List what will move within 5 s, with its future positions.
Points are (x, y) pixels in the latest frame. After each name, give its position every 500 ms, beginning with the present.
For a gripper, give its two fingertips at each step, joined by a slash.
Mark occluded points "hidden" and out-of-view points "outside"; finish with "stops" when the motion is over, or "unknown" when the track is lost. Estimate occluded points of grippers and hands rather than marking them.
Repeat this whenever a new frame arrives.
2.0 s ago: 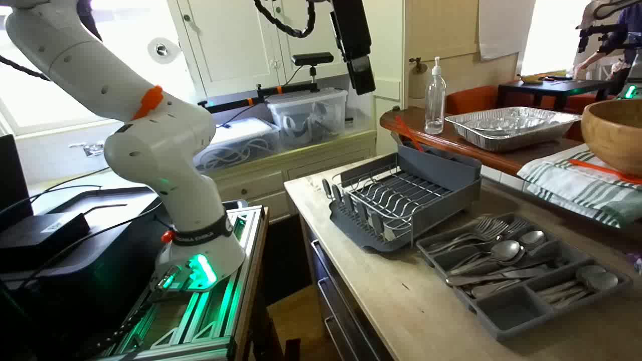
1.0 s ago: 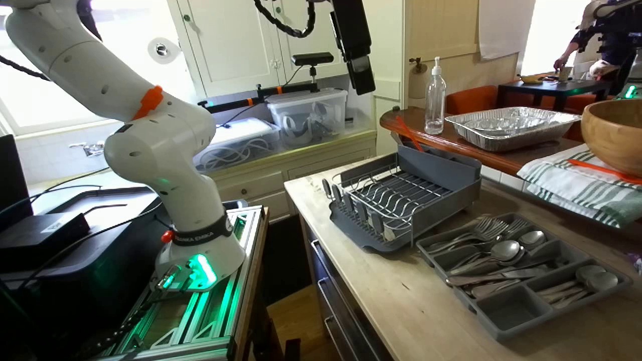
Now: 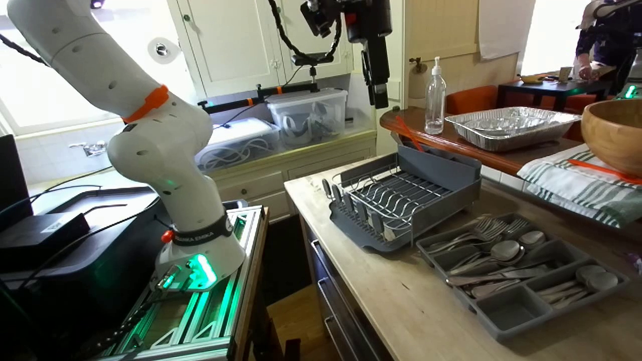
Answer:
gripper: (383, 108)/(377, 106) (372, 117)/(382, 113) (354, 149)/(375, 147) (350, 169)/(372, 167) (356, 168)/(376, 166) (358, 184)/(376, 181) (362, 192)/(381, 187) (372, 194)/(390, 188) (373, 195)/(391, 189) (370, 195)/(391, 189) (357, 202)/(380, 194)

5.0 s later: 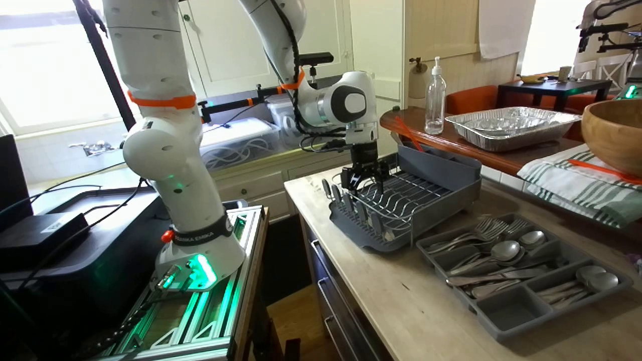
gripper: (357, 202)/(380, 194) (358, 203)/(381, 194) (365, 205)/(388, 196) (367, 208)/(387, 200) (368, 206)/(384, 202) (368, 198)/(387, 193) (353, 186)/(371, 183) (344, 192)/(362, 191) (351, 190)/(372, 191) (361, 196)/(381, 198) (363, 202)/(382, 205)

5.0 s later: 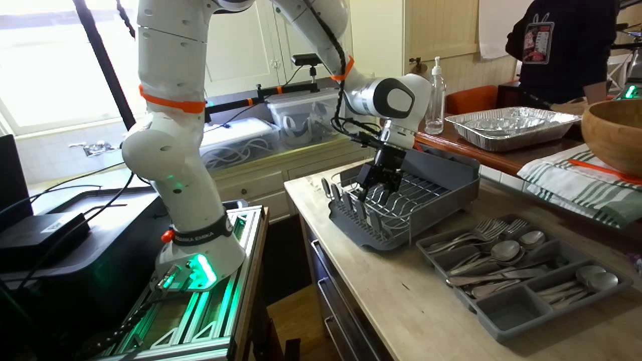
gripper: (363, 202)/(382, 205) (363, 202)/(382, 205) (363, 201)/(382, 204) (370, 190)/(388, 192) (369, 197)/(386, 200) (370, 201)/(386, 203) (366, 207)/(377, 209) (366, 215)/(370, 215) (364, 215)/(375, 217) (365, 217)/(372, 218) (366, 216)/(368, 217)

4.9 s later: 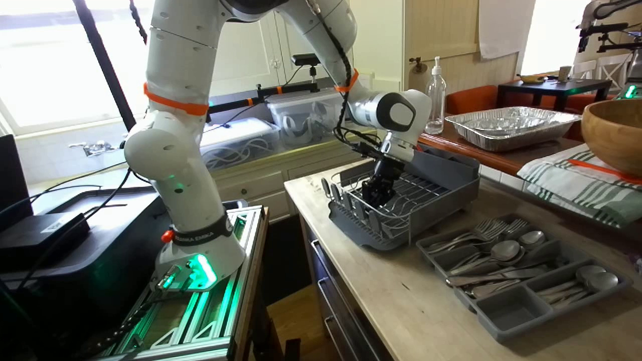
silver table knife: (374, 210) (374, 204) (383, 189) (378, 182) (363, 182) (348, 182) (383, 193) (423, 204) (457, 214) (463, 212) (464, 211)
gripper: (367, 217)/(369, 217) (372, 208)/(373, 208) (387, 191)/(388, 191) (395, 171)/(395, 171) (378, 164)/(378, 164) (363, 187)/(363, 187) (371, 192)/(371, 192) (423, 205)/(423, 204) (483, 216)/(482, 216) (490, 222)/(489, 221) (479, 208)/(478, 207)

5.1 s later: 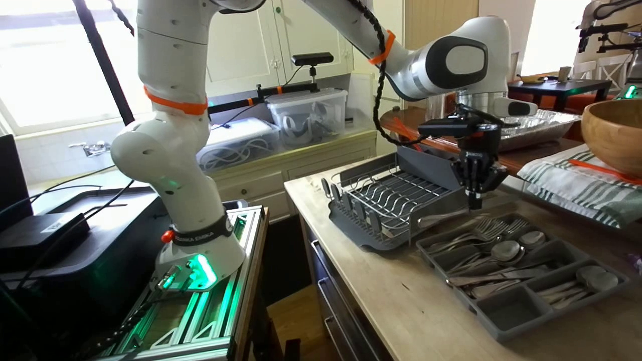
silver table knife: (462, 212) (466, 240) (491, 260) (494, 262) (498, 264) (500, 268) (500, 273) stops
gripper: (477, 209)/(476, 209) (480, 237)/(479, 237) (505, 256)/(503, 255) (514, 274)/(512, 273) (522, 272)/(520, 271) (515, 269)/(511, 267) (528, 258)/(502, 247) (493, 191)/(467, 185) (442, 165)/(421, 164) (436, 150)/(421, 157) (381, 132)/(382, 147)

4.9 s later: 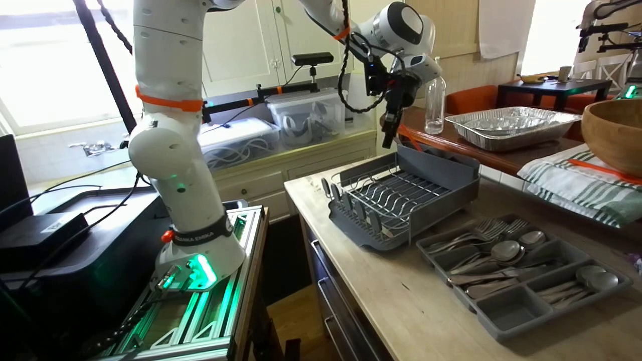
gripper: (388, 132)/(388, 147) (380, 132)/(381, 147) (371, 147)/(376, 161) (357, 162)/(370, 175) (358, 171)/(374, 183) (359, 177)/(378, 186) (360, 190)/(382, 196) (359, 187)/(381, 193) (358, 189)/(379, 194) (359, 199)/(379, 203) (359, 201)/(375, 205)

